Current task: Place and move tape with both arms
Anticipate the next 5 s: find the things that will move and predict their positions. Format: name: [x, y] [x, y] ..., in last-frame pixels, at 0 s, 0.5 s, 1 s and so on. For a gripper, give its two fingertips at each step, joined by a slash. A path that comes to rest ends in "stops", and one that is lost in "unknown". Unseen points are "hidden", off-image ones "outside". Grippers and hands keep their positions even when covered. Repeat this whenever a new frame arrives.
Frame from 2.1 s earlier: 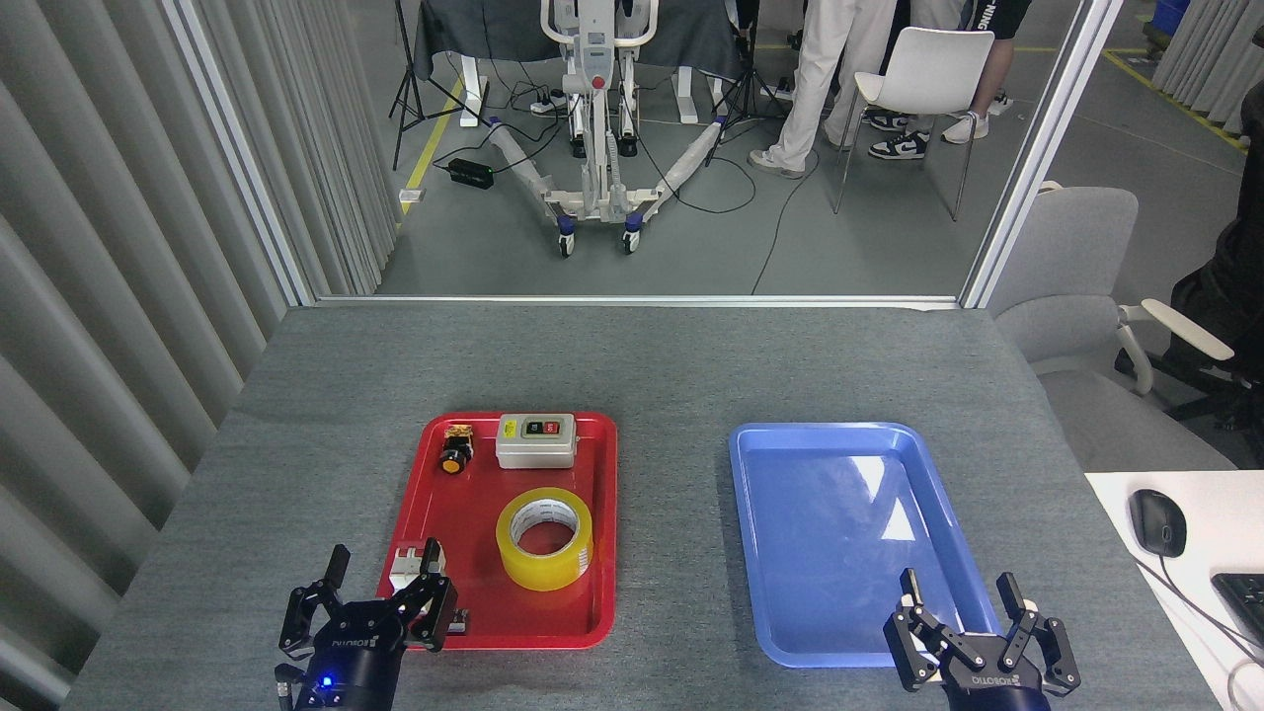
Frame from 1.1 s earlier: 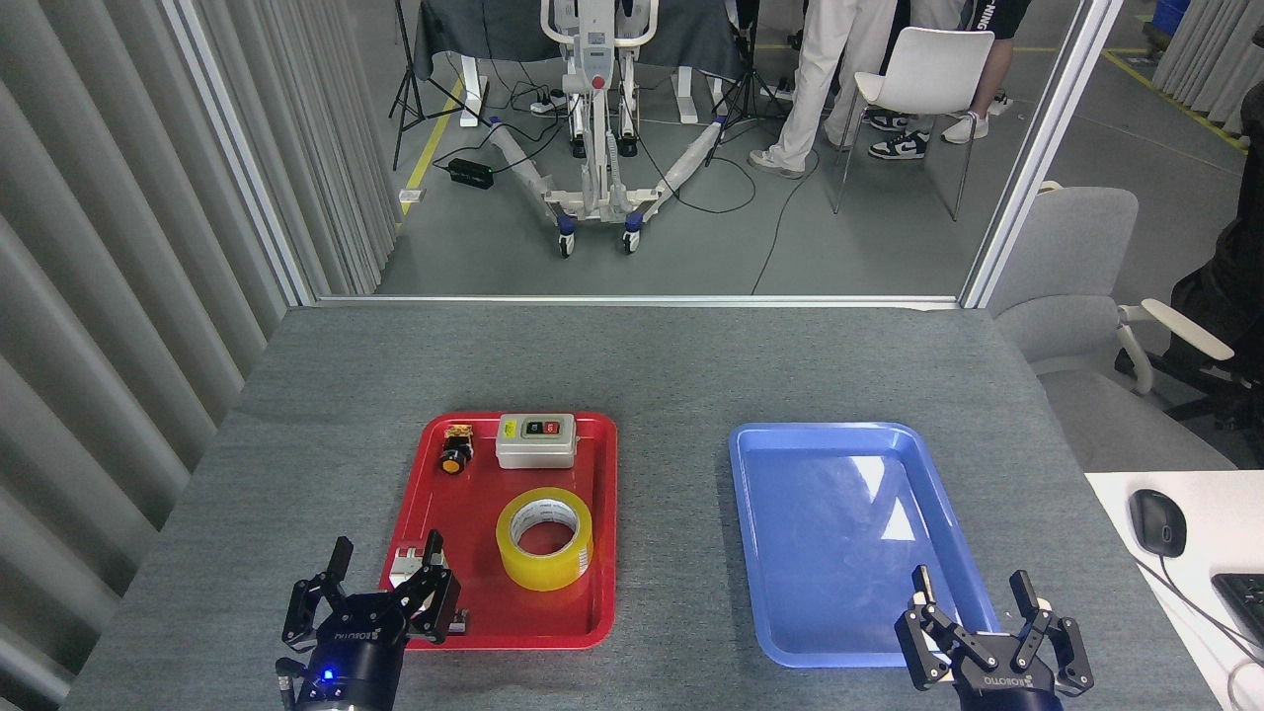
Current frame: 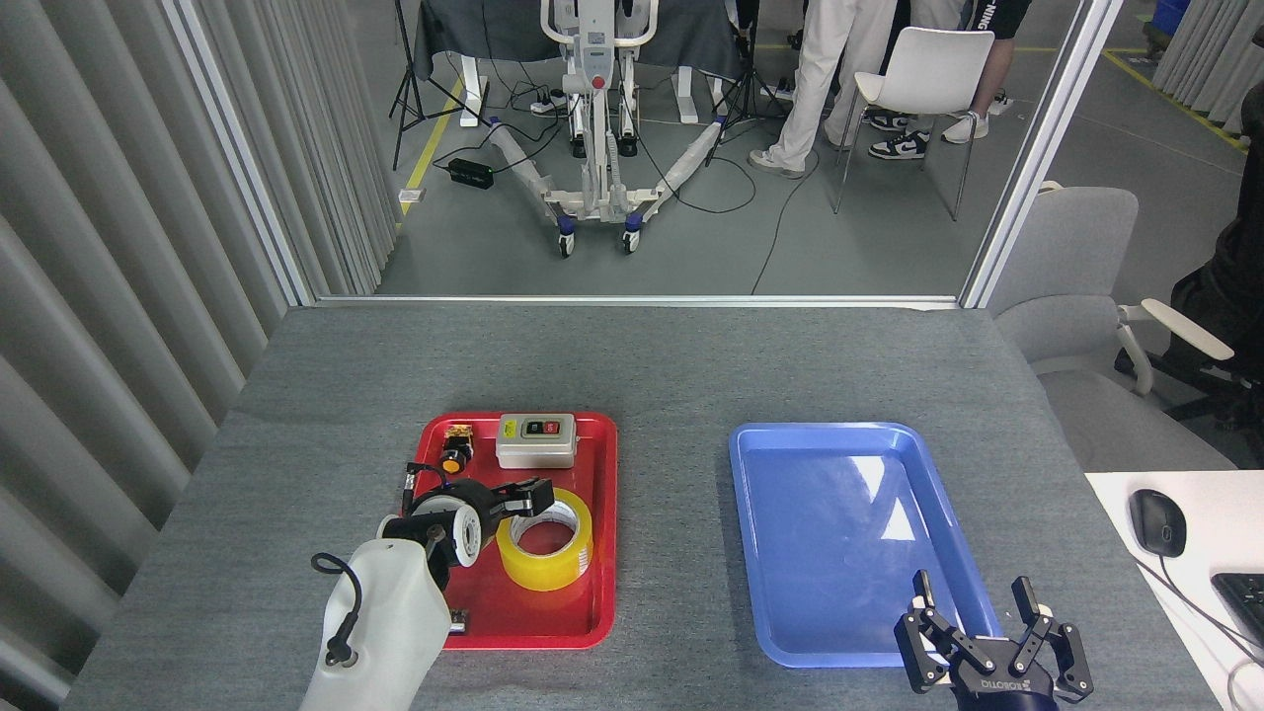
yellow tape roll: [543, 539] [543, 539] [543, 539] [543, 540] [543, 541] [543, 541] [543, 541] [543, 541] [551, 511] [561, 512] [613, 565]
robot's left gripper: [465, 492]/[536, 482] [458, 503]/[529, 500] [452, 515]/[523, 515] [453, 540]/[525, 539] [473, 548]/[544, 542] [472, 539]/[543, 532] [479, 533]/[538, 527] [491, 523]/[527, 519] [515, 504]/[522, 503] [545, 509]/[548, 507] [587, 574]/[588, 572]

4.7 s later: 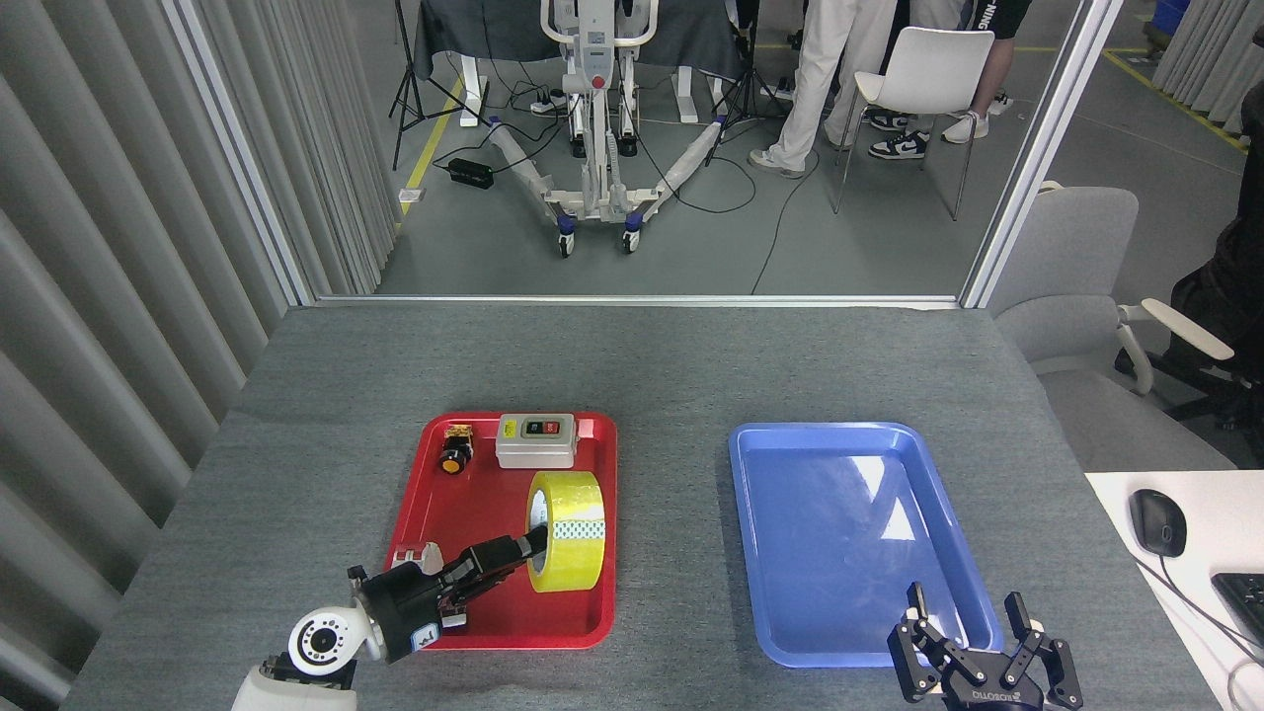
yellow tape roll: [565, 531] [651, 592] [688, 619] [689, 620] [688, 620] [686, 620] [682, 618] [677, 615] [675, 614] [663, 630] [659, 639]
robot's left gripper: [546, 537]/[548, 535] [642, 605]/[643, 605] [667, 615]/[669, 614] [667, 615]/[668, 614] [666, 614]/[668, 614] [664, 613]/[666, 613] [657, 610]/[659, 610] [654, 608]/[656, 608] [653, 607]/[654, 607] [646, 617]/[647, 617] [641, 629]/[642, 629]
robot's right gripper: [1005, 594]/[915, 587] [974, 574]/[886, 594] [892, 638]/outside [843, 644]/outside [778, 615]/outside [753, 616]/[728, 690] [718, 617]/[693, 694] [702, 613]/[679, 701] [704, 610]/[683, 690] [692, 617]/[679, 682] [673, 635]/[658, 706]

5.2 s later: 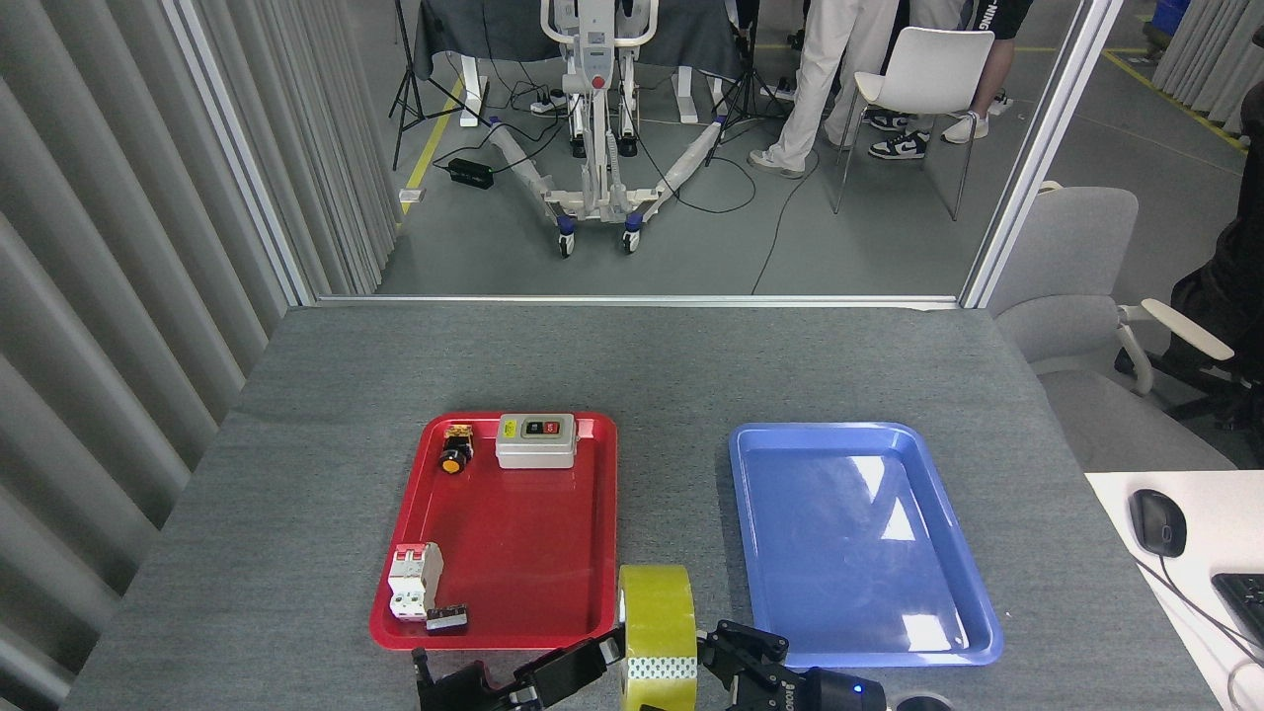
yellow tape roll: [658, 642] [656, 632] [654, 628] [655, 633] [678, 618] [775, 574] [852, 538] [897, 508] [888, 520] [873, 529] [857, 529]
robot's left gripper: [641, 629]/[642, 629] [640, 625]/[640, 625] [638, 624]/[641, 624] [615, 626]/[624, 627] [604, 621]/[613, 621] [496, 536]/[531, 534] [388, 491]/[472, 487] [407, 498]/[491, 498] [433, 508]/[517, 517] [435, 515]/[517, 524] [431, 520]/[514, 528]
robot's right gripper: [658, 645]/outside [630, 661]/[622, 697] [624, 665]/[618, 688] [621, 670]/[616, 693] [631, 660]/[626, 681] [750, 589]/[744, 600] [812, 555]/[810, 557] [860, 495]/[856, 495] [845, 516]/[838, 515] [838, 530]/[822, 526] [857, 522]/[810, 512]

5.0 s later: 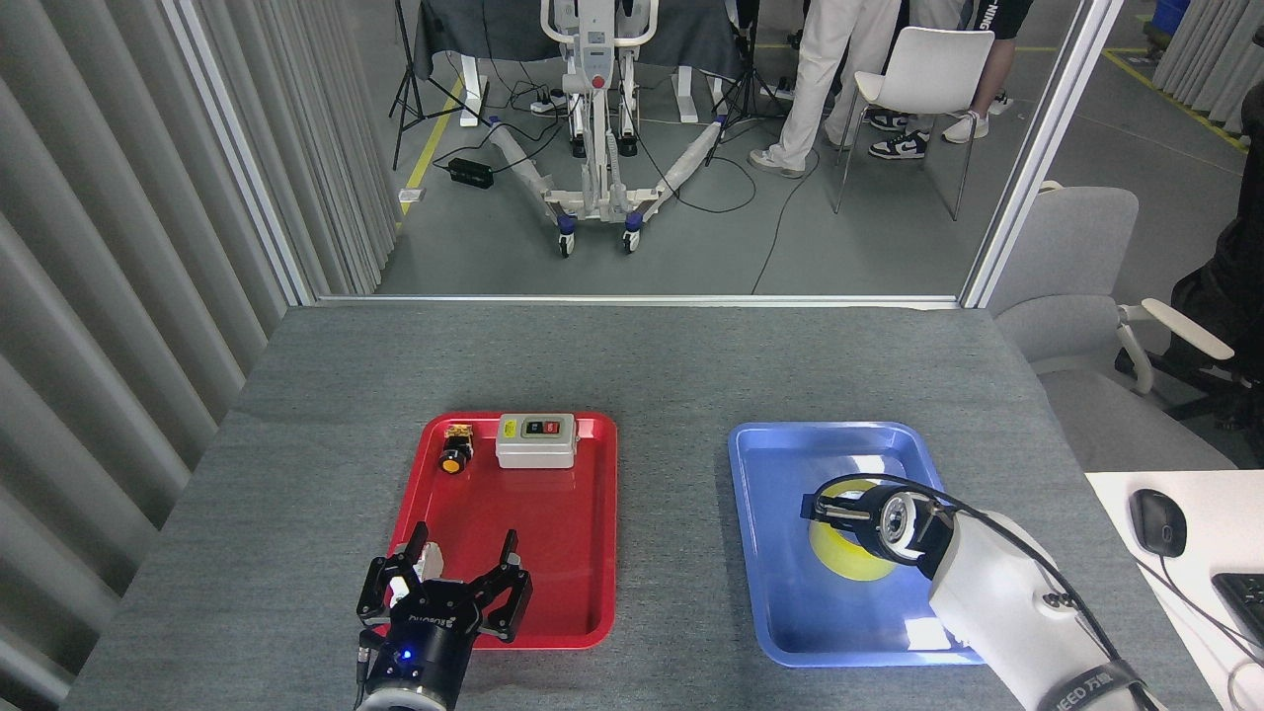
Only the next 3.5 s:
robot's left gripper: [431, 520]/[514, 528] [428, 518]/[511, 527] [415, 517]/[498, 525] [408, 517]/[491, 523] [400, 520]/[484, 525] stops
robot's right gripper: [857, 522]/[810, 512] [859, 513]/[802, 504] [901, 463]/[830, 468] [990, 451]/[912, 456] [1037, 536]/[948, 537] [1045, 566]/[954, 567] [1015, 569]/[928, 572] [1011, 565]/[924, 568]

